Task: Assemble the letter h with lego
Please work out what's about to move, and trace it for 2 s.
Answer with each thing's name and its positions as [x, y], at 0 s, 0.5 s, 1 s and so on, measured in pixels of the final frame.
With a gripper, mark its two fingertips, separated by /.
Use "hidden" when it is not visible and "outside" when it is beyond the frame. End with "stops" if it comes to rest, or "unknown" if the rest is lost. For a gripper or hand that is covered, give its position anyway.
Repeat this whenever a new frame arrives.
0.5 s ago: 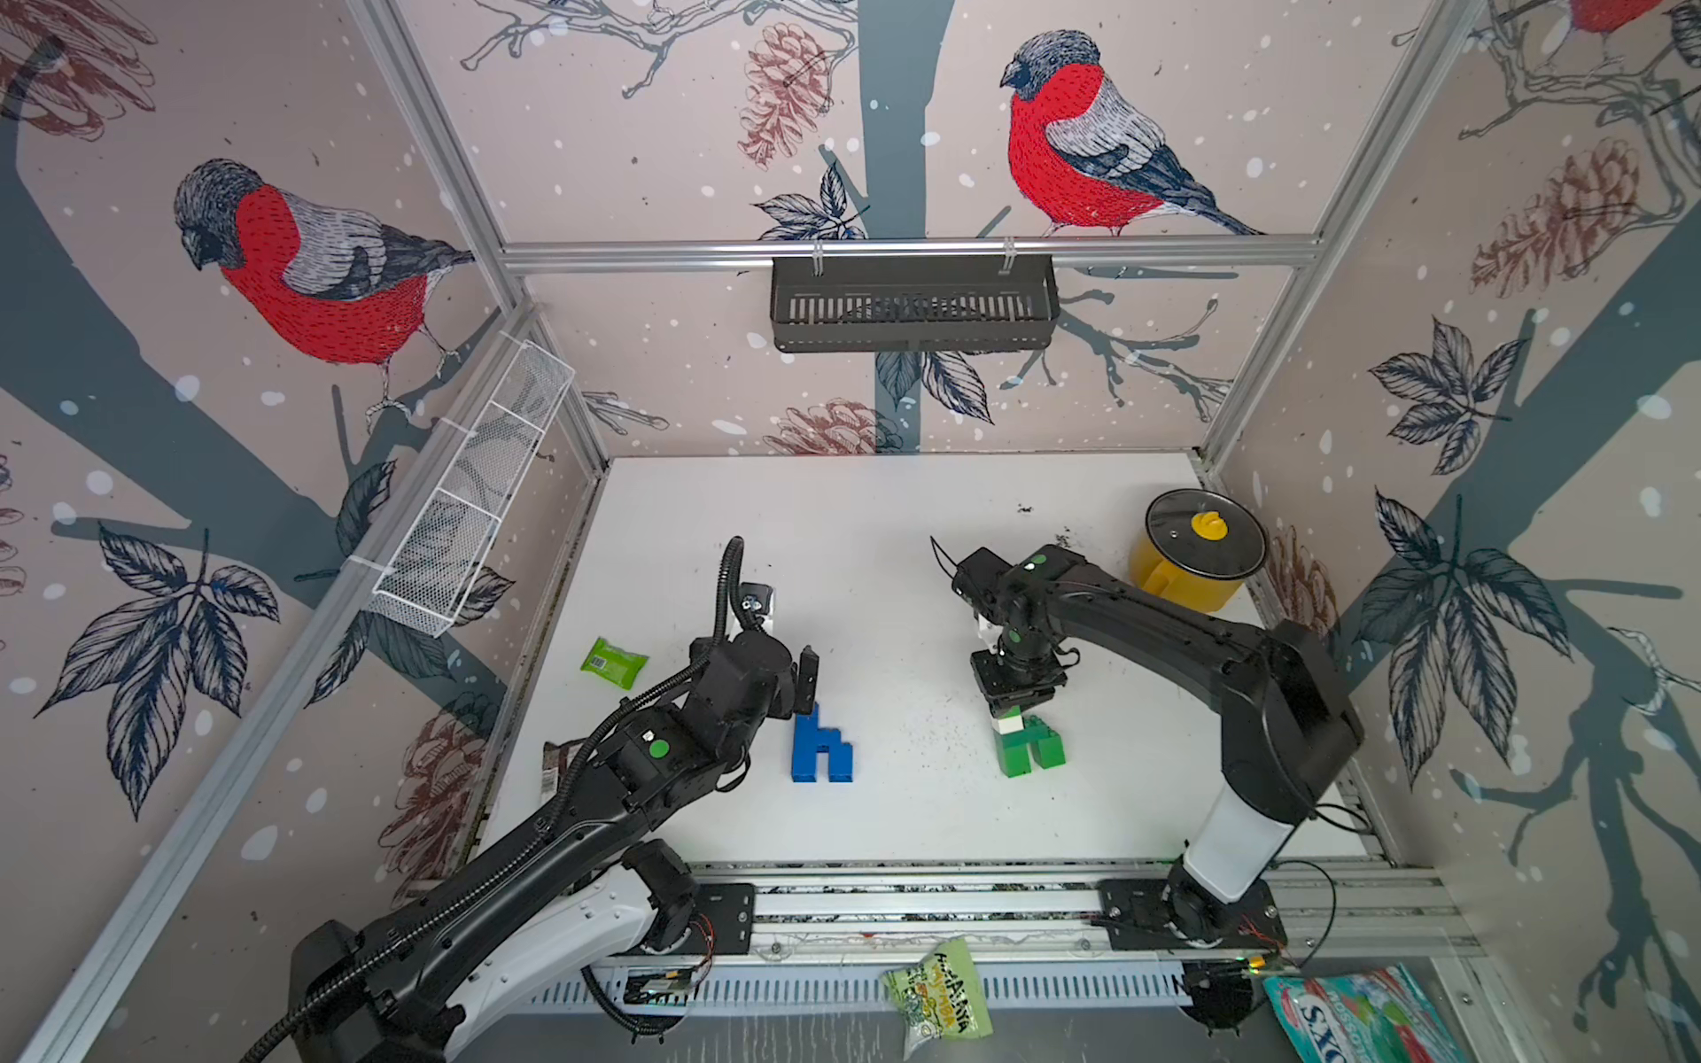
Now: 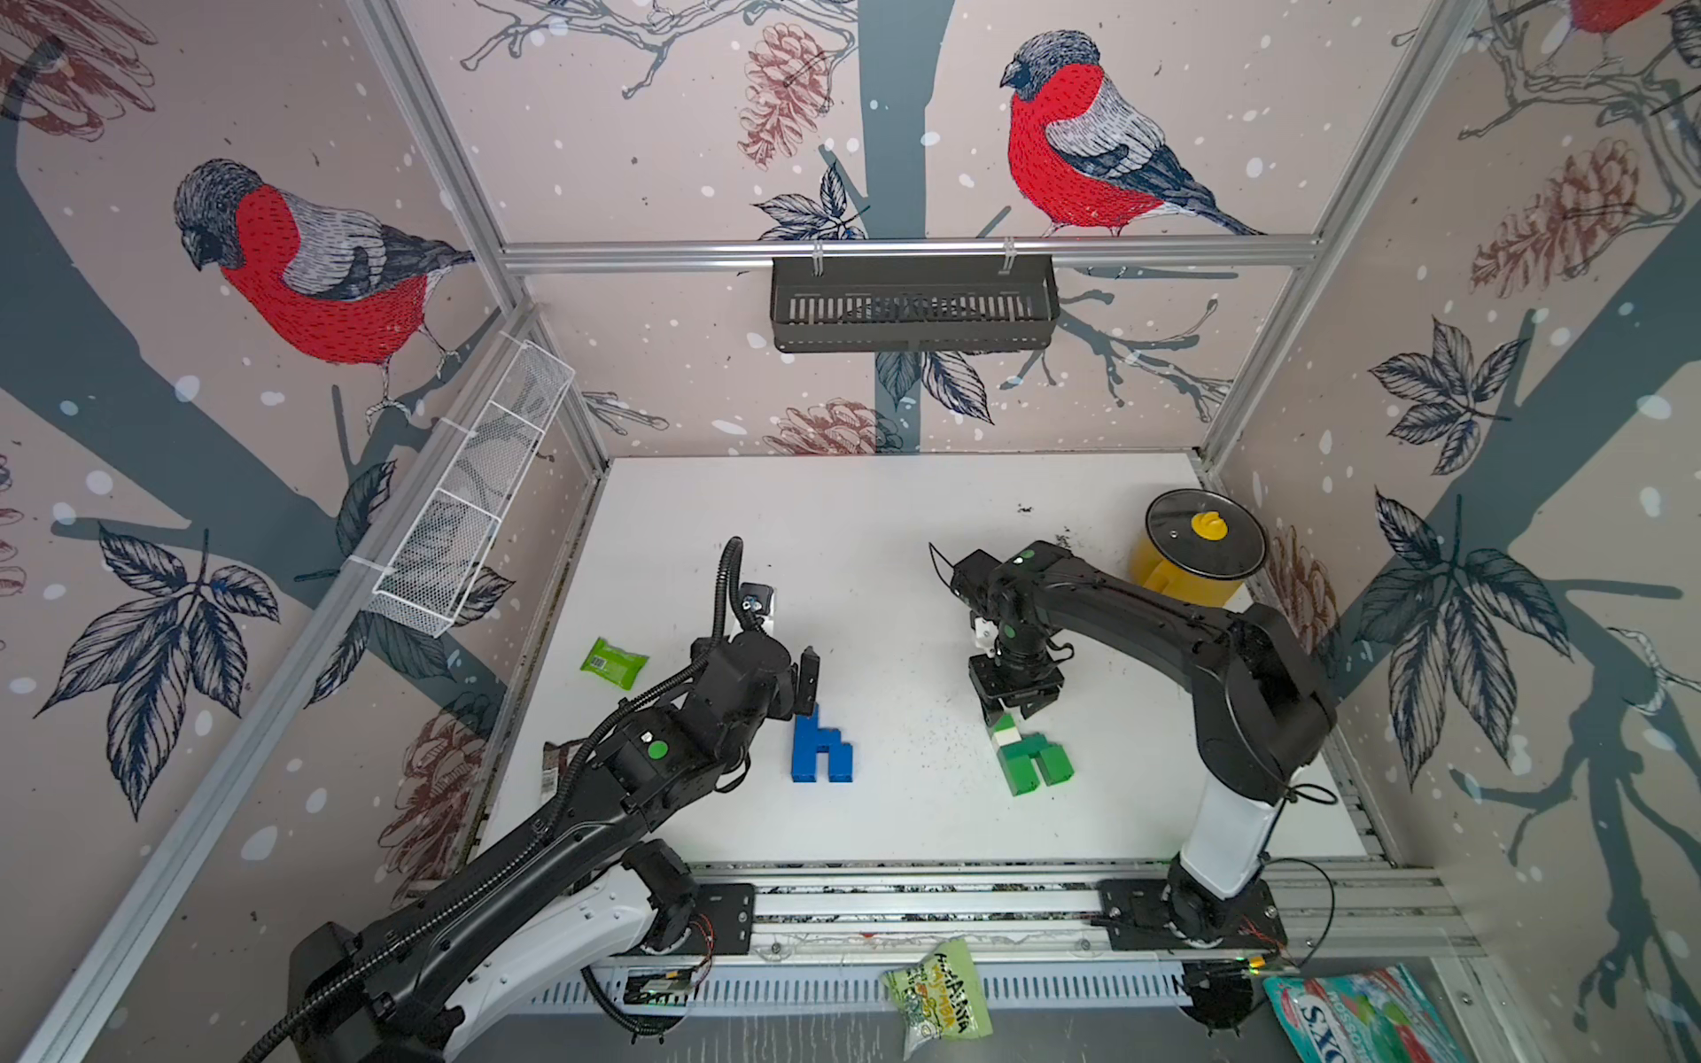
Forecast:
robot's left gripper: [734, 639]/[808, 651] [730, 638]/[805, 648] [666, 627]/[740, 613] [636, 630]/[703, 609] [637, 607]/[702, 589]
robot's right gripper: [987, 725]/[1022, 717] [962, 625]/[1029, 615] [1120, 566]/[1189, 586] [1137, 606]/[1205, 624] [1141, 590]/[1211, 610]

